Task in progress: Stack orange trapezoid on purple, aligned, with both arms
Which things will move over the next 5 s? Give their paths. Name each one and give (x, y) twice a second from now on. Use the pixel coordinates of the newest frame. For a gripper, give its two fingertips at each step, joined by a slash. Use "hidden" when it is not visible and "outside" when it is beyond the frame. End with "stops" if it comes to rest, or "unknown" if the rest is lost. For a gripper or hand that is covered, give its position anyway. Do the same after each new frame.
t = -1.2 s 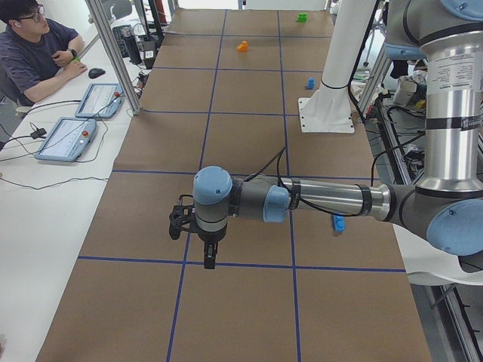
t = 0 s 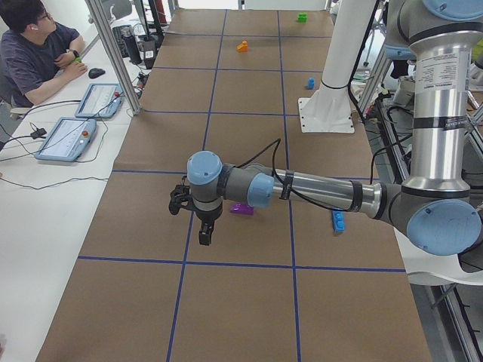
purple trapezoid block: (241, 209) (241, 209) (241, 209) (241, 209) (241, 209) (241, 209) (240, 205) (235, 185) (230, 164) (224, 142) (219, 120)
robot's left gripper: (207, 240)/(214, 216) (208, 211)/(213, 188) (230, 201)/(230, 181) (243, 207)/(244, 188) (247, 213)/(249, 195) (247, 218)/(248, 201) (247, 215)/(248, 208) (247, 203)/(248, 196) (237, 175)/(239, 169) (224, 141)/(227, 137) (220, 122)/(223, 118)

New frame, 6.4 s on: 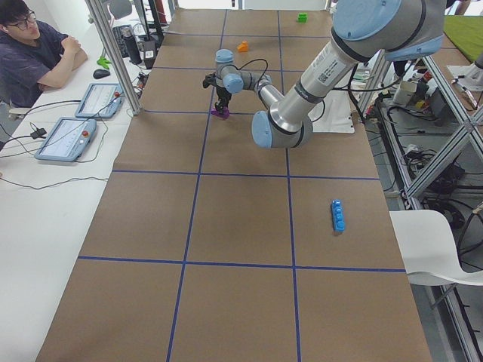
orange trapezoid block: (242, 47) hidden hidden hidden hidden (242, 47) (236, 54) (230, 61) (225, 70) (224, 82) (222, 94)
robot's left gripper: (222, 115)/(226, 110) (211, 112)/(219, 102) (198, 100)/(206, 89) (190, 104)/(200, 93) (187, 111)/(198, 100) (188, 115)/(199, 104) (189, 120)/(200, 109) (181, 147)/(195, 135) (183, 184)/(197, 169) (186, 207)/(200, 190) (185, 212)/(199, 195)
robot's right gripper: (234, 8)/(234, 3) (229, 12)/(229, 7) (232, 28)/(231, 21) (240, 41)/(239, 35) (245, 48)/(243, 41) (245, 51)/(244, 48) (240, 50)/(239, 48) (228, 56)/(228, 53) (229, 76)/(230, 73) (229, 96)/(233, 92) (225, 101)/(228, 97)

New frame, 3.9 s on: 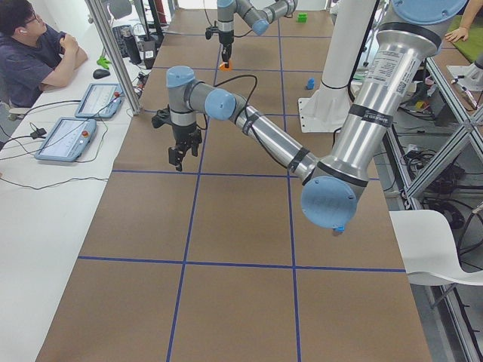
orange trapezoid block: (225, 66) (224, 78) (223, 90) (222, 100) (222, 102) (222, 103) (223, 105) stops
robot's left gripper: (180, 174)/(195, 160) (186, 203)/(200, 187) (185, 211)/(199, 195) stops
robot's right gripper: (228, 70)/(229, 67) (230, 91)/(233, 88) (226, 101)/(230, 97) (220, 103)/(224, 99) (220, 105)/(224, 101) (221, 106)/(225, 103) (222, 107)/(225, 103) (222, 107)/(225, 104) (221, 109)/(225, 106) stops

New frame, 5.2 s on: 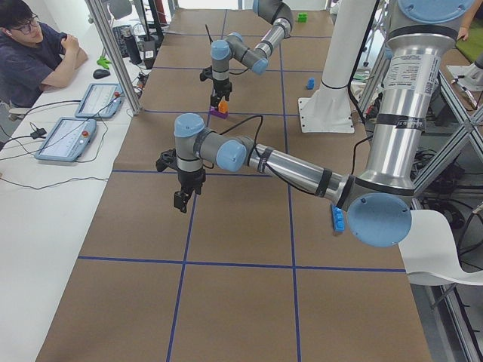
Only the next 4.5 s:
robot's left gripper: (184, 211)/(198, 195) (182, 213)/(196, 197) (182, 218)/(196, 200) (188, 245)/(204, 225) (191, 277)/(208, 253) (192, 279)/(207, 253) (191, 276)/(205, 250) stops
robot's right gripper: (217, 110)/(226, 101) (213, 85)/(220, 76) (218, 45)/(220, 36) (231, 15)/(228, 8) (235, 14)/(231, 7) (236, 7)/(234, 2) (238, 3)/outside stops

